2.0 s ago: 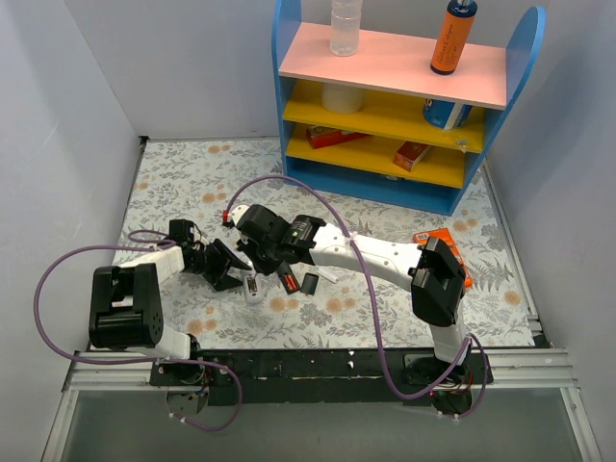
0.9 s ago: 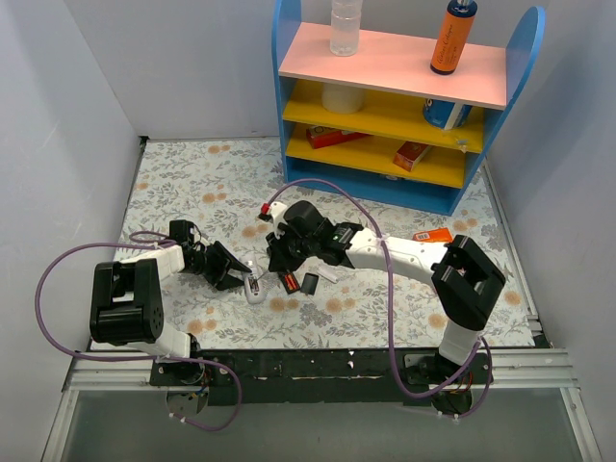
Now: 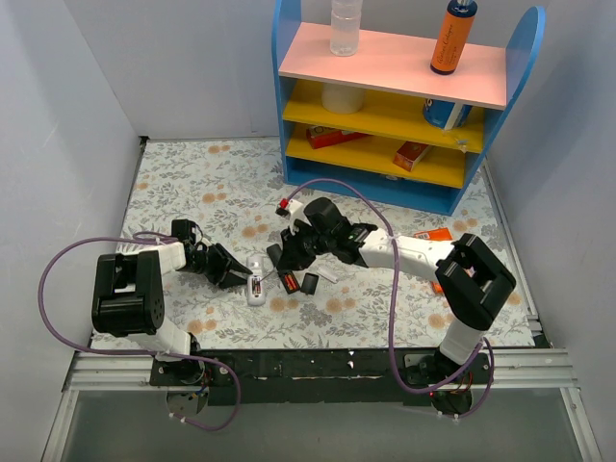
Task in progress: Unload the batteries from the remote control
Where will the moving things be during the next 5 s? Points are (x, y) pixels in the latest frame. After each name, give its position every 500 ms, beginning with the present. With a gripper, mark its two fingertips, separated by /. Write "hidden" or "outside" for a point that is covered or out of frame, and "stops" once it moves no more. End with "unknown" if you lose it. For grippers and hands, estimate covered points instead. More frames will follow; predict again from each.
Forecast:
black battery: (254, 286) (255, 287) (257, 287) (258, 286) (259, 285) (251, 293) (240, 305) stops
thin screwdriver: (283, 267) (288, 269) (288, 269) (275, 268) (282, 270) (286, 274) (282, 279) (269, 292) (281, 285) (283, 271) (283, 270)
robot's left gripper: (246, 281)/(251, 272) (247, 280)/(251, 273) (248, 280)/(251, 273) (249, 280)/(252, 273) (249, 280)/(253, 273) (250, 280)/(253, 273) (236, 262)/(248, 245) (231, 269)/(245, 251) (245, 275)/(259, 262) (245, 277)/(257, 264) (244, 243)/(257, 231)
robot's right gripper: (278, 266)/(279, 265) (283, 267)/(284, 266) (284, 267)/(285, 266) (272, 267)/(273, 265) (282, 271)/(283, 269) (282, 273)/(282, 272) (280, 278)/(281, 276) (264, 292)/(265, 291) (279, 287)/(280, 286) (285, 271)/(286, 270) (282, 270)/(283, 269)

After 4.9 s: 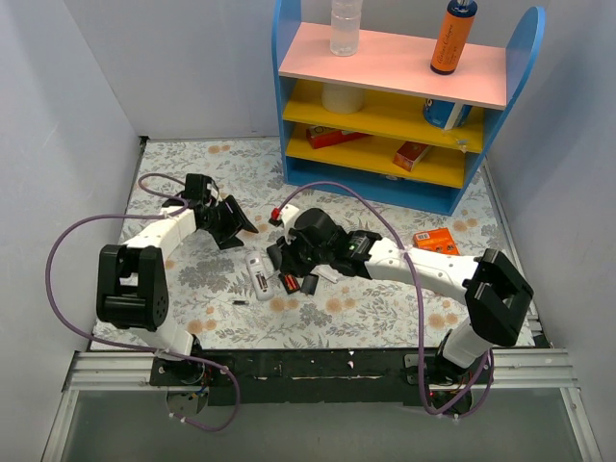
white remote control: (260, 276) (259, 278) (257, 281) (256, 280) (259, 269) (257, 262) (258, 258) (258, 254) stops
red-orange battery: (288, 282) (288, 282) (288, 282) (290, 281) (295, 266) (296, 263) hidden hidden hidden (298, 262) (299, 261)
thin screwdriver: (283, 269) (285, 273) (287, 276) (287, 268) (288, 259) (283, 255) (280, 255) (278, 256) (278, 255) (284, 247) (290, 233)
robot's left gripper: (243, 243)/(257, 231) (245, 251)/(259, 239) (240, 262)/(253, 252) (231, 272)/(244, 261) (229, 256)/(243, 244) (224, 262)/(239, 250) (230, 232)/(244, 219) (247, 221)/(260, 209) (257, 233)/(269, 223) (248, 247)/(260, 236) (248, 256)/(260, 245)
robot's right gripper: (282, 268)/(283, 267) (285, 280)/(286, 279) (287, 276)/(288, 274) (286, 268)/(287, 266) (287, 256)/(288, 254) (282, 254)/(283, 252) (274, 247)/(274, 245) (272, 255)/(272, 253) (278, 254)/(278, 253) (285, 248)/(286, 246) (289, 235)/(290, 234)

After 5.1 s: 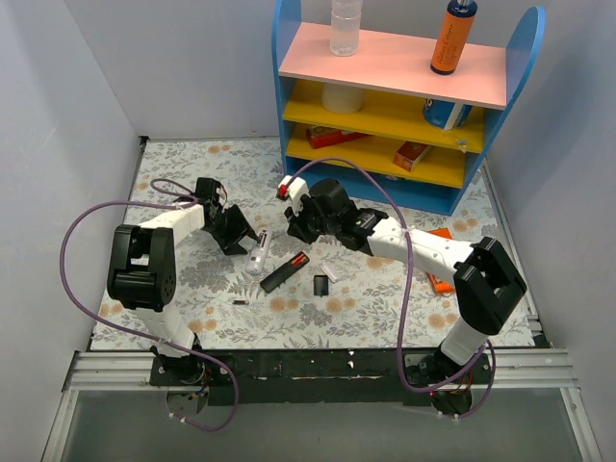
thin screwdriver: (291, 231) (285, 231) (283, 231) (283, 230) (285, 231) (288, 234) (288, 235) (288, 235) (286, 233) (292, 230) (316, 236)
robot's left gripper: (246, 251)/(259, 240) (249, 237)/(256, 231) (250, 238)/(255, 234) (250, 239)/(255, 234) (251, 240)/(256, 235) (251, 242)/(257, 238) (250, 245)/(256, 239) (248, 246)/(254, 240) (247, 246)/(253, 241) (241, 243)/(249, 236) (265, 239)/(276, 234)
robot's right gripper: (289, 230)/(290, 229) (283, 233)/(284, 231) (280, 230)/(281, 228) (281, 228)/(282, 227) (283, 230)/(284, 229) (286, 233)/(288, 232) (286, 233)/(287, 232) (286, 233)/(287, 232) (284, 230)/(285, 229) (288, 228)/(289, 227) (320, 238)/(321, 237)

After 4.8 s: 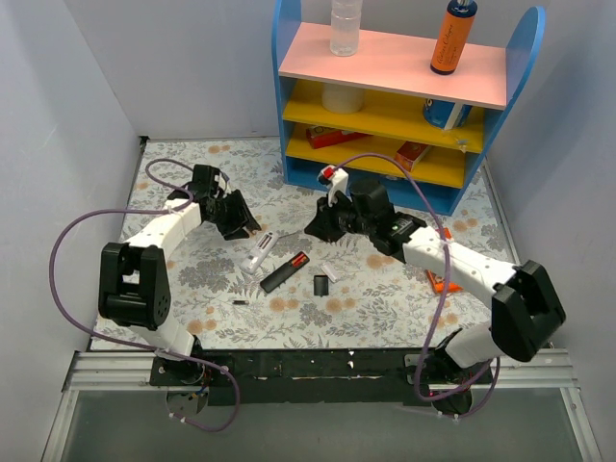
thin screwdriver: (308, 230) (332, 246) (335, 248) (336, 248) (331, 245) (314, 238) (308, 242) (304, 242) (301, 241) (293, 241) (292, 242)
robot's left gripper: (249, 236)/(260, 228) (275, 254)/(285, 249) (269, 270)/(279, 266) (272, 277)/(282, 272) (277, 267)/(288, 262) (275, 245)/(283, 241) (279, 254)/(285, 250) (280, 255)/(286, 253) stops
robot's right gripper: (307, 228)/(308, 227) (332, 244)/(333, 243) (335, 244)/(337, 243) (336, 246)/(337, 245) (331, 243)/(333, 242) (313, 235)/(314, 234) (306, 241)/(308, 240) (304, 240)/(305, 239) (302, 240)/(303, 239) (291, 239)/(293, 238) (290, 240)/(292, 239)

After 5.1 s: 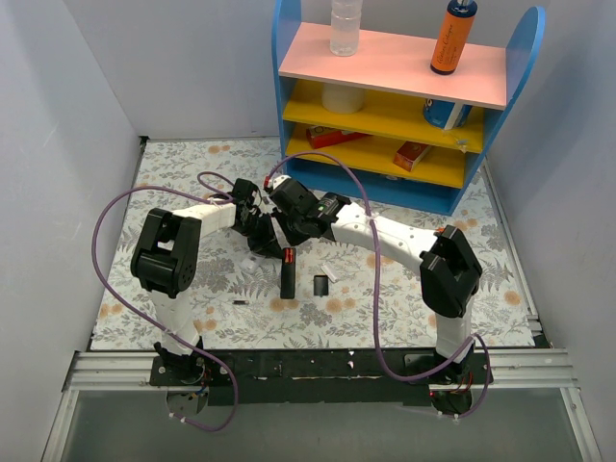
red-orange battery: (291, 255) (289, 255) (289, 255) (289, 255) (288, 255) (277, 260) (273, 264) (272, 268) stops
thin screwdriver: (293, 243) (293, 241) (299, 240) (303, 244) (303, 244) (298, 246) (297, 248) (299, 255) (298, 258) (300, 261) (305, 259)
robot's left gripper: (282, 257)/(284, 256) (281, 258)/(283, 256) (280, 258)/(282, 257) (280, 258)/(282, 257) (280, 257)/(282, 256) (274, 251)/(278, 249) (273, 251)/(278, 248) (269, 248)/(276, 245) (264, 259)/(270, 257) (264, 267)/(270, 264) (263, 268)/(270, 264)
robot's right gripper: (289, 240)/(291, 238) (286, 239)/(288, 238) (297, 241)/(299, 240) (302, 243)/(303, 243) (301, 243)/(303, 243) (297, 246)/(299, 245) (295, 247)/(296, 246) (299, 254)/(300, 253) (296, 256)/(297, 255) (298, 261)/(299, 260) (305, 258)/(307, 257)

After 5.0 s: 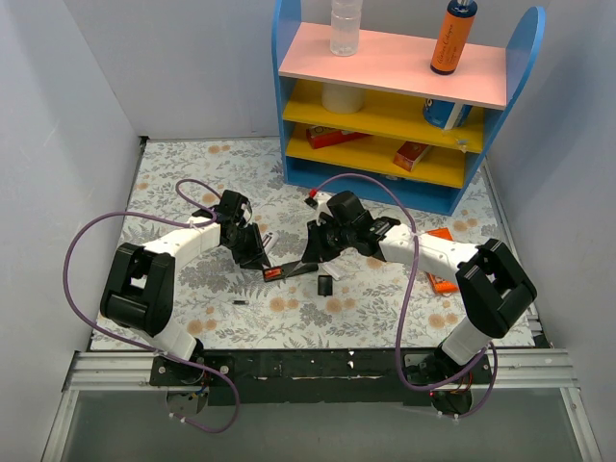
black remote control: (290, 270) (295, 262) (298, 258) stops
red-orange battery: (272, 272) (280, 256) (284, 247) (284, 247) (284, 248) (282, 248) (280, 252) (277, 255) (263, 266) stops
thin screwdriver: (304, 260) (309, 252) (309, 241) (307, 238) (305, 236) (303, 239) (302, 239) (300, 239) (301, 239) (302, 238) (295, 245)
robot's left gripper: (263, 268)/(270, 265) (264, 261)/(272, 257) (267, 257)/(275, 253) (267, 255)/(275, 252) (267, 257)/(275, 253) (266, 257)/(274, 253) (266, 256)/(274, 253) (266, 257)/(274, 253) (264, 256)/(273, 253) (261, 255)/(270, 251) (260, 253)/(269, 250)
robot's right gripper: (305, 258)/(306, 257) (311, 247)/(313, 247) (307, 237)/(309, 237) (306, 231)/(307, 230) (304, 233)/(305, 232) (302, 237)/(303, 236) (300, 237)/(301, 236) (298, 237)/(300, 236) (299, 237)/(300, 236) (301, 235)/(302, 234) (293, 242)/(294, 241)

